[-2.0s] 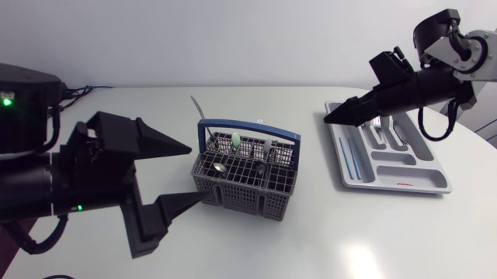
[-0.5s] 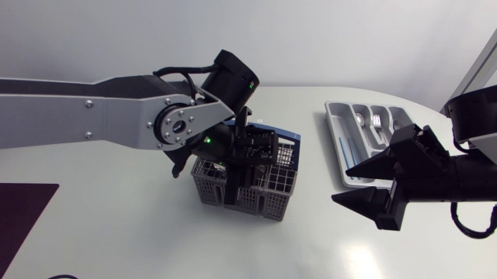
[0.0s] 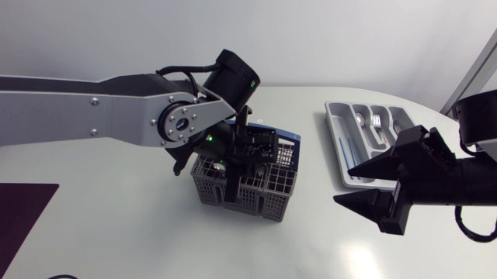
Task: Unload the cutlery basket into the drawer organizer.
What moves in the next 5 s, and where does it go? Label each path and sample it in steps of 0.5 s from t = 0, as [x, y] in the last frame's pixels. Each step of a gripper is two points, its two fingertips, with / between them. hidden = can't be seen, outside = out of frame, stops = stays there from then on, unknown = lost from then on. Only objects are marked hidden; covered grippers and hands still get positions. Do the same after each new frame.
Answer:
small metal spoon: [260, 182] [259, 177] hidden hidden hidden [264, 155] [270, 145] [276, 136] [277, 138] [278, 141] [310, 154]
robot's left gripper: [261, 170]/[261, 173] [259, 163]/[259, 165] [257, 159]/[257, 161] [253, 151]/[253, 153] [242, 146]/[243, 148] [249, 141]/[250, 142] [252, 128]/[254, 129] [254, 126]/[256, 126] [255, 126]/[256, 127] [250, 125]/[262, 131] [212, 80]/[244, 93]
robot's right gripper: [332, 202]/[347, 175] [333, 206]/[349, 177] [329, 216]/[345, 184] [327, 218]/[343, 186] [321, 214]/[338, 179] [294, 182]/[319, 142] [272, 157]/[292, 130] [270, 145]/[280, 133] [269, 137]/[272, 134] [270, 137]/[270, 137] [300, 159]/[300, 158]

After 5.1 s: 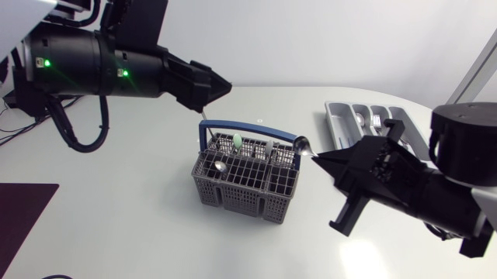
small metal spoon: [318, 157] [374, 174] [397, 170] [407, 175] [406, 184] [405, 184] hidden hidden hidden hidden hidden
robot's left gripper: [205, 84]/[235, 99] [198, 117]/[216, 147] [196, 144]/[214, 170] [191, 158]/[213, 177] [190, 169]/[213, 184] [181, 137]/[199, 163] [183, 134]/[188, 175] [202, 145]/[197, 187] [216, 156]/[207, 188] [224, 163]/[213, 192] [231, 157]/[220, 185]
robot's right gripper: [313, 160]/[313, 160] [363, 176]/[363, 175] [390, 169]/[390, 169] [400, 178]/[400, 178] [400, 183]/[399, 165] [391, 172]/[396, 141] [349, 200]/[354, 162] [305, 224]/[311, 182] [297, 226]/[305, 186] stops

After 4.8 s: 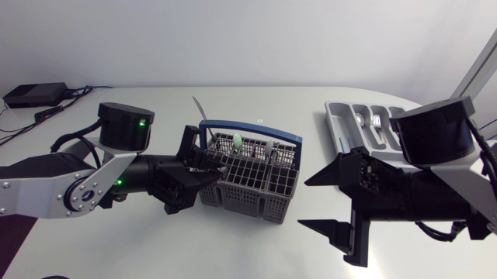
small metal spoon: [225, 181] [226, 181] [227, 177] [222, 169] [217, 159] [213, 145] [244, 150] [277, 157] [285, 161] stops
robot's left gripper: [228, 162]/[217, 191] [231, 158]/[221, 186] [230, 154]/[219, 182] [221, 148]/[211, 178] [213, 135]/[203, 167] [199, 122]/[192, 160] [221, 142]/[222, 145] [257, 144]/[258, 146] [258, 156]/[259, 158] [254, 158]/[256, 160] [254, 158]/[255, 159]
robot's right gripper: [297, 225]/[305, 185] [298, 223]/[307, 183] [299, 223]/[307, 182] [299, 223]/[308, 181] [300, 229]/[308, 184] [304, 230]/[313, 182] [302, 213]/[319, 165] [287, 190]/[308, 149] [280, 170]/[292, 147] [280, 164]/[284, 157] [278, 162]/[279, 161]

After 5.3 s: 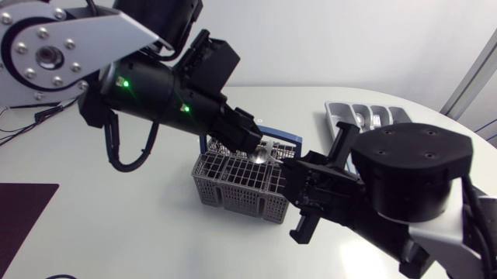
small metal spoon: [283, 164] [351, 175] [384, 166] [410, 161] [404, 175] [400, 180] stops
metal table knife: [209, 130] [209, 130] [209, 130] [209, 130] [209, 130] [209, 130] [209, 130] [207, 130] [210, 124] [222, 120] [247, 121]
mint green spoon: hidden [238, 155] [238, 155] [238, 155] [238, 155] [238, 155] [238, 155] [236, 155] [236, 151] [240, 149] [251, 153]
light gray spoon: [267, 160] [267, 160] [267, 160] [267, 160] [267, 160] [267, 160] [267, 160] [266, 159] [264, 157] [264, 160] [262, 171]
robot's left gripper: [247, 137]/[263, 147] [208, 102]/[238, 114] [191, 113]/[221, 127] [181, 126]/[210, 143] [176, 158]/[202, 185] [172, 178]/[193, 212] [176, 176]/[196, 207] [182, 173]/[200, 200] [188, 179]/[195, 188] [194, 177]/[196, 179] [205, 159]/[206, 160]
robot's right gripper: [281, 163]/[282, 162] [344, 176]/[345, 175] [382, 178]/[383, 177] [404, 166]/[404, 166] [399, 181]/[399, 179] [399, 173]/[401, 155] [334, 149]/[342, 127] [294, 152]/[304, 136] [296, 133]/[301, 129] [288, 152]/[289, 151] [281, 173]/[281, 173]

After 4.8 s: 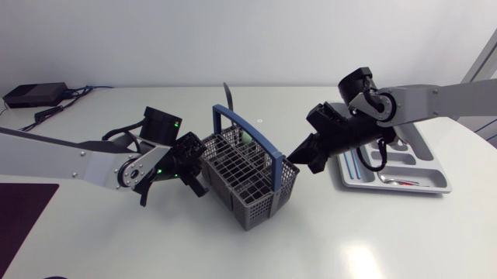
gray cutlery basket with blue handle: [247, 170] [242, 172] [241, 173] [240, 173] [240, 174] [238, 182] [238, 182] [237, 182] [237, 177] [241, 172] [243, 173]
metal table knife: [232, 119] [268, 126] [276, 127] [276, 128] [277, 130] [283, 142] [283, 142] [281, 142] [282, 138] [287, 136] [291, 140]
mint green spoon: [245, 150] [259, 157] [262, 159] [262, 159] [262, 161] [262, 172] [262, 172] [262, 172] [262, 168] [265, 164] [266, 167]
light gray spoon: [265, 164] [258, 182] [257, 185] [256, 185] [255, 187] [248, 198] [248, 198] [247, 198] [247, 193] [248, 188] [248, 189]
robot's left gripper: [200, 168]/[202, 169] [205, 151]/[206, 153] [179, 149]/[181, 151] [185, 202]/[186, 205] [196, 196]/[197, 198] [191, 184]/[192, 186] [177, 191]/[178, 193] [191, 216]/[191, 218] [194, 207]/[194, 208] [196, 196]/[196, 197] [197, 189]/[198, 191]
robot's right gripper: [286, 163]/[286, 163] [273, 194]/[273, 194] [298, 151]/[298, 151] [286, 131]/[286, 131] [279, 139]/[279, 139] [286, 151]/[286, 151] [295, 150]/[295, 150] [290, 154]/[290, 154] [290, 148]/[290, 148] [286, 143]/[286, 143] [303, 148]/[303, 148]

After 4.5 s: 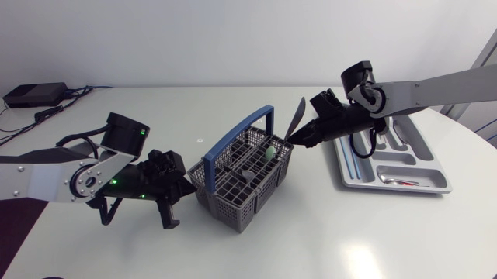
gray cutlery basket with blue handle: [241, 172] [243, 173] [245, 173] [246, 174] [246, 174] [246, 173] [249, 173] [258, 172] [267, 172] [270, 173] [270, 175]
metal table knife: [287, 136] [291, 140] [295, 144] [297, 148] [297, 148] [298, 147] [305, 142] [325, 125] [344, 108] [344, 106] [337, 113]
mint green spoon: [265, 164] [266, 167] [268, 170] [269, 172] [269, 172] [270, 172] [273, 171] [281, 171] [290, 171] [294, 172] [294, 175]
light gray spoon: [248, 188] [248, 189] [247, 190] [247, 191] [247, 191] [247, 190] [250, 190] [259, 189] [268, 188] stops
robot's left gripper: [196, 196]/[196, 197] [197, 189]/[198, 191] [188, 178]/[189, 180] [194, 184]/[195, 186] [194, 188]/[195, 190] [194, 188]/[194, 190] [194, 190]/[194, 192] [194, 190]/[194, 191] [196, 191]/[196, 192] [196, 191]/[196, 192] [205, 194]/[206, 196]
robot's right gripper: [286, 143]/[286, 143] [303, 148]/[303, 148] [318, 146]/[326, 141] [296, 157]/[305, 151] [291, 148]/[299, 144] [293, 145]/[295, 145] [300, 138]/[300, 138] [325, 103]/[325, 103] [349, 97]/[349, 97] [334, 101]/[334, 101] [327, 114]/[327, 114]

